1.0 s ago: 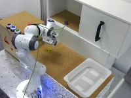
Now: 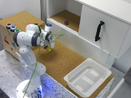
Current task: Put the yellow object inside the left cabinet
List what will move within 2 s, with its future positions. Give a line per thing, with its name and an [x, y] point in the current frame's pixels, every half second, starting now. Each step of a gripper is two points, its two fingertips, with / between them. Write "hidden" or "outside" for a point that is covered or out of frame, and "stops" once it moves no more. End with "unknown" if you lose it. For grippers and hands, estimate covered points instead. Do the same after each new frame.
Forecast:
small yellow toy: [49, 49] [49, 49] [49, 49] [48, 42] [47, 36]
gripper: [50, 48]/[47, 44] [51, 49]/[47, 45] [50, 48]/[48, 46] [50, 41]/[48, 40] [49, 31]/[47, 30]

